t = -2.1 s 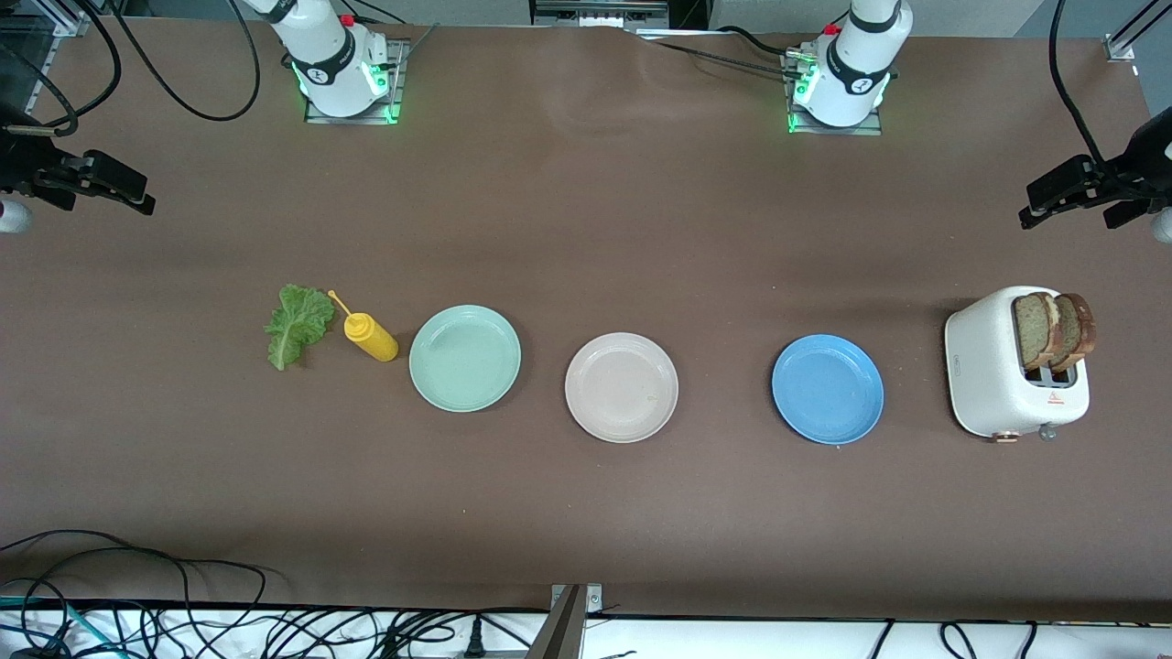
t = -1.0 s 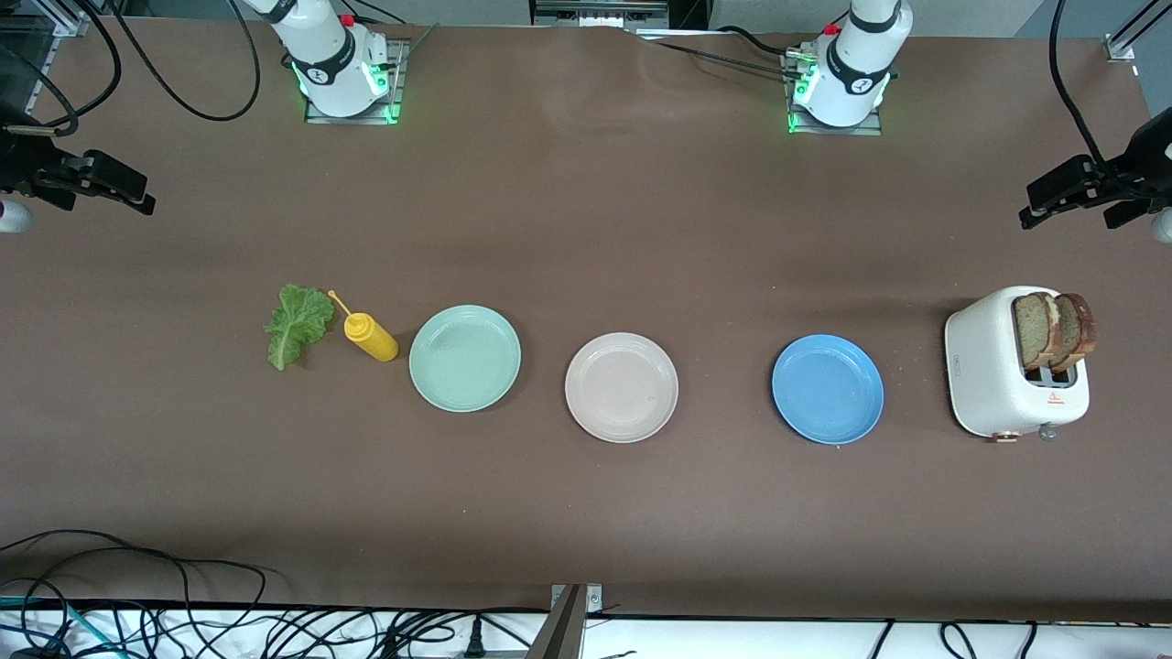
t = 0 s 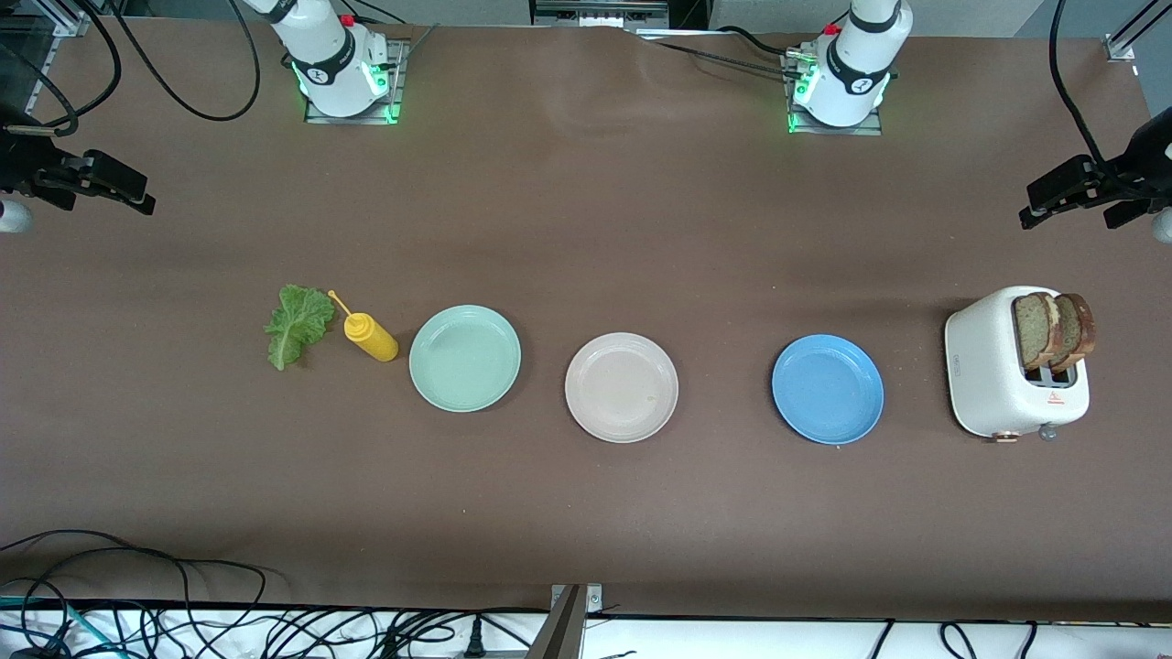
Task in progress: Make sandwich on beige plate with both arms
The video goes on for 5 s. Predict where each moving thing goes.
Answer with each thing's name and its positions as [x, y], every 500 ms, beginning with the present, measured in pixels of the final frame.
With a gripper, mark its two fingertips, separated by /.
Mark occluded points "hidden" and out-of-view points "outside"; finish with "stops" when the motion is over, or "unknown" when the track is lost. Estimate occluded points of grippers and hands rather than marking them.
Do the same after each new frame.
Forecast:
robot's left gripper: [1025, 220]/[1104, 220] [1025, 220]/[1104, 220] [1025, 220]/[1104, 220] [1025, 220]/[1104, 220] [1025, 220]/[1104, 220] [1025, 220]/[1104, 220] [1025, 220]/[1104, 220] [1033, 221]/[1112, 220] [1089, 253]/[1167, 254] [1120, 302]/outside [1114, 324]/outside

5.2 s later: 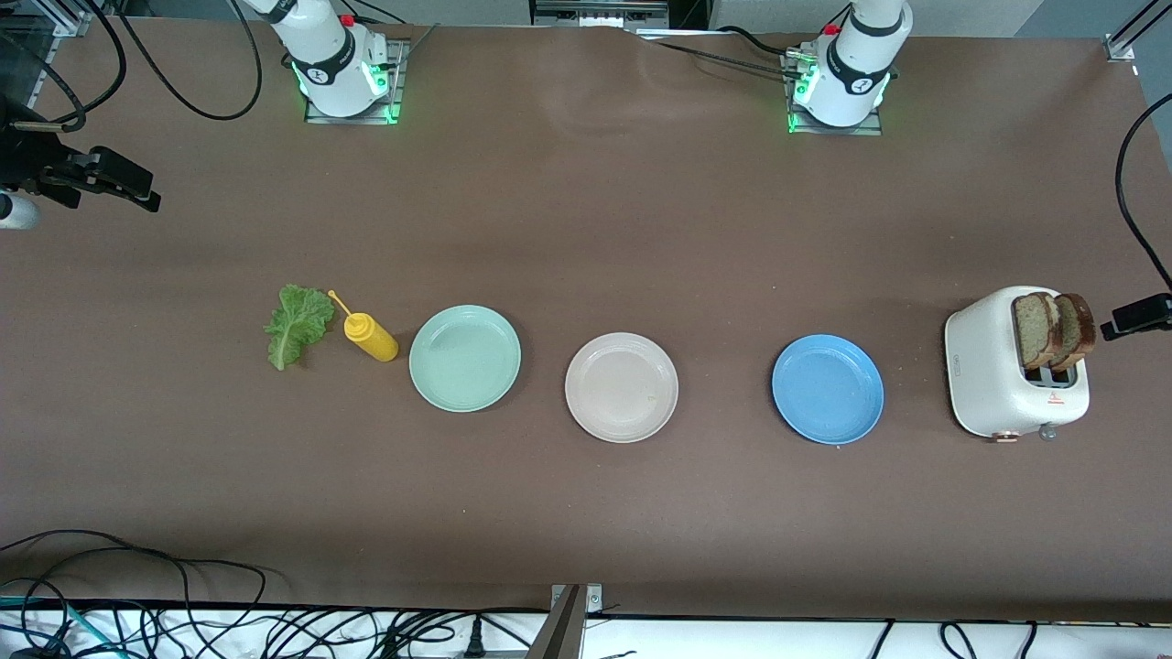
bread slice: [1031, 333] [1031, 333] [1031, 333] [1031, 333] [1031, 333] [1033, 332] [1035, 329] [1040, 326] [964, 338] [858, 335] [745, 338]
robot's left gripper: [1106, 333]/outside [1072, 351]/[1134, 350] [1027, 348]/[1085, 347] [1009, 344]/[1066, 343] [1004, 342]/[1050, 342] [1033, 339]/[1047, 340] [1043, 333]/[1052, 334] [1062, 330]/[1068, 330] [994, 343]/[998, 342] [890, 339]/[893, 338] [767, 340]/[770, 340]

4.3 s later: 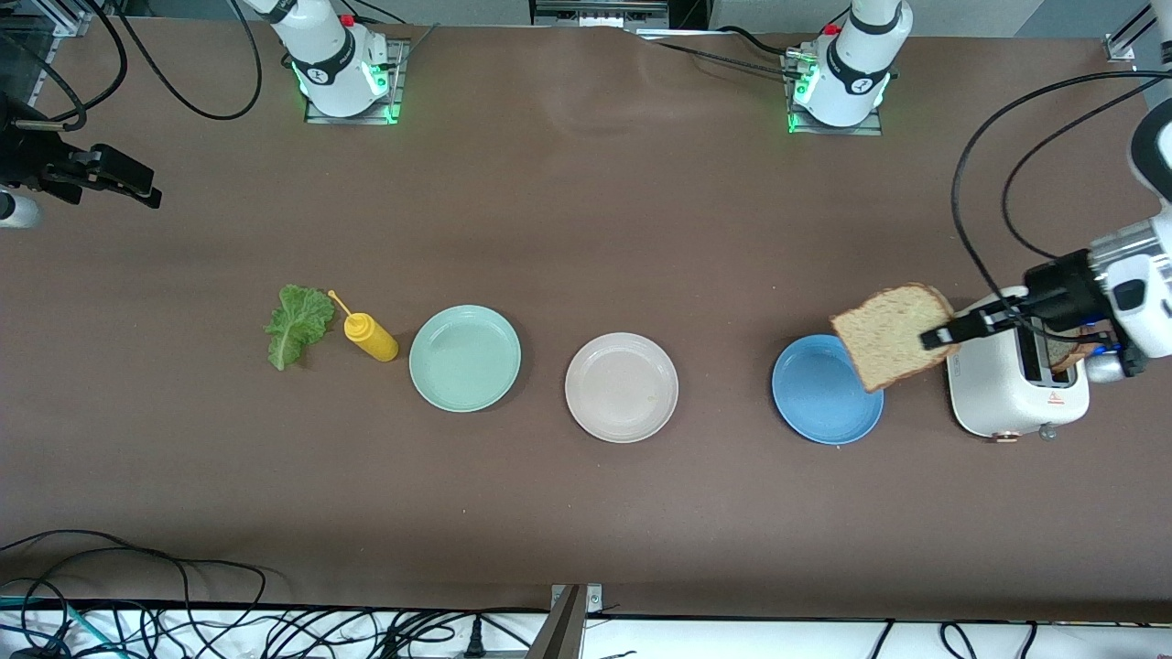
bread slice: [896, 335] [776, 335] [680, 344] [638, 364] [613, 378] [611, 386] [620, 388] stops
robot's left gripper: [922, 341]/[925, 340] [801, 342]/[804, 341] [699, 350]/[702, 349] [651, 367]/[655, 366] [623, 383]/[626, 382] [622, 390]/[632, 386] [641, 404]/[674, 397] [707, 413]/[747, 411] [806, 406]/[851, 405] [882, 390]/[932, 388] [929, 349]/[987, 348]
robot's right gripper: [81, 197]/[154, 201] [79, 195]/[152, 199] [82, 195]/[155, 199] [82, 195]/[155, 199] [82, 194]/[155, 199] [82, 194]/[156, 198] [83, 194]/[156, 198] [83, 194]/[156, 198] [83, 194]/[156, 198] [90, 198]/[163, 202] [136, 244]/[205, 246]

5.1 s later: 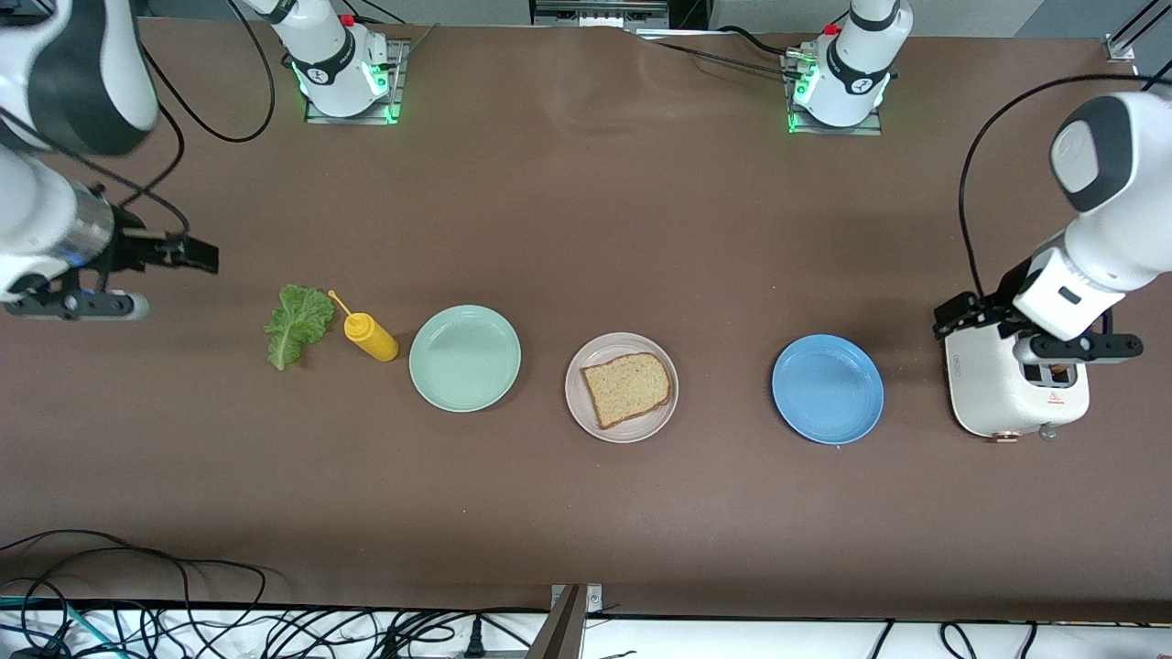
green lettuce leaf: [297, 324] [297, 324] [297, 324] [293, 324] [293, 323] [296, 321] [297, 320] [299, 320] [290, 316] [260, 302] [242, 267]
robot's left gripper: [936, 335]/[996, 334] [979, 302]/[1046, 302] [984, 264]/[1057, 268] [997, 234]/[1074, 242] [1030, 226]/[1112, 232] stops
robot's right gripper: [144, 264]/[211, 266] [199, 308]/[255, 311] [240, 333]/[289, 336] [264, 335]/[289, 339] [278, 340]/[278, 340] [257, 342]/[257, 342] [262, 345]/[289, 350] [268, 348]/[300, 354] [282, 353]/[284, 354] [253, 346]/[255, 346] [225, 308]/[228, 308]

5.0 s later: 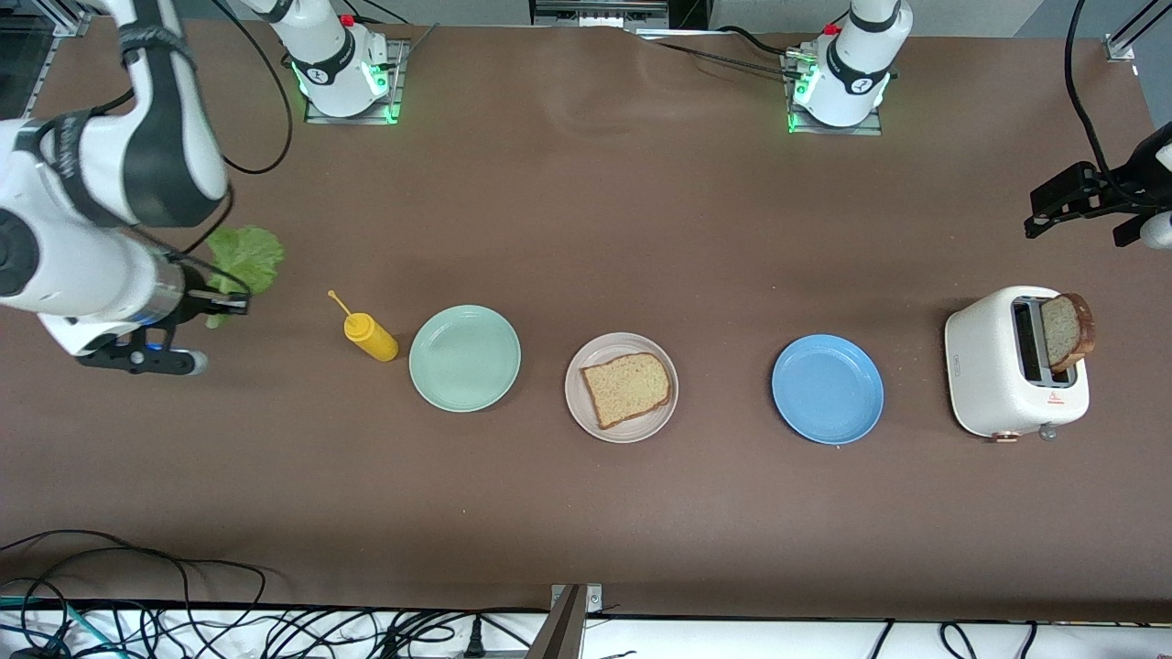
green lettuce leaf: [242, 265] [396, 269] [542, 335] [619, 384] stops
robot's right gripper: [227, 307]/[230, 308] [367, 300]/[370, 301] [504, 363]/[505, 365] [582, 399]/[582, 401] [596, 374]/[599, 397] [561, 355]/[580, 399] [481, 342]/[521, 378] [370, 325]/[427, 346] [243, 298]/[301, 295] [186, 289]/[234, 266] [201, 318]/[231, 280]

